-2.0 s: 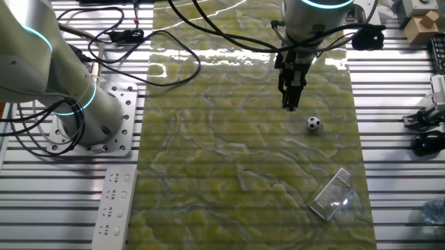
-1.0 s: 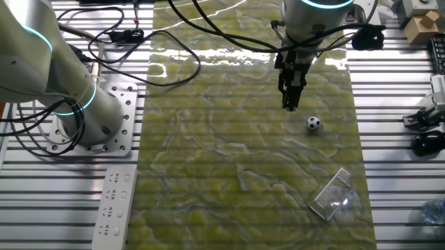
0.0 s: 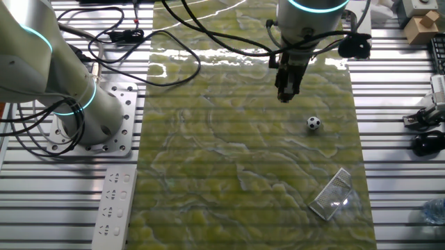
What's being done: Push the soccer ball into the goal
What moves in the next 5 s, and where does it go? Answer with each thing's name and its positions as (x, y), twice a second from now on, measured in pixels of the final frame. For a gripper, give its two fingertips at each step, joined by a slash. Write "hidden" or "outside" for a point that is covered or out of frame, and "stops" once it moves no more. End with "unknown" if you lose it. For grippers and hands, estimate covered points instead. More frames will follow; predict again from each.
gripper: (283, 84)/(282, 100) (282, 96)/(282, 96) (289, 98)/(289, 98) (292, 106)/(292, 106) (296, 112)/(296, 112) (299, 113)/(299, 113) (308, 117)/(308, 117) (311, 119)/(311, 119) (314, 118)/(314, 120) (315, 109)/(316, 122) (315, 107)/(315, 121)

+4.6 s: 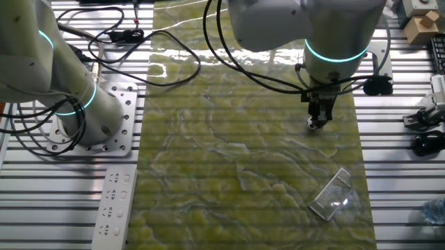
gripper: (315, 108)/(315, 122) (314, 107)/(314, 121) (314, 107)/(314, 121) (315, 107)/(313, 121) (314, 108)/(312, 121) (315, 110)/(314, 123) (317, 111)/(316, 124) (315, 113)/(314, 126) (314, 114)/(313, 127) stops

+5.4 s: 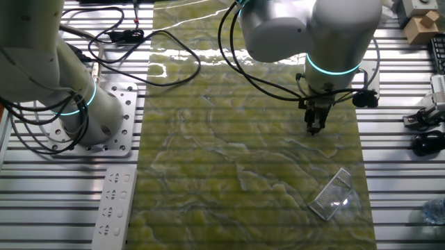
gripper: (312, 118)/(311, 130) (312, 119)/(311, 129) (308, 121)/(307, 131) (304, 128)/(304, 138) (303, 135)/(303, 146) (301, 142)/(302, 152) (300, 147)/(301, 158) (299, 153)/(301, 164) (301, 162)/(303, 172) (304, 166)/(307, 176) (306, 170)/(309, 180)

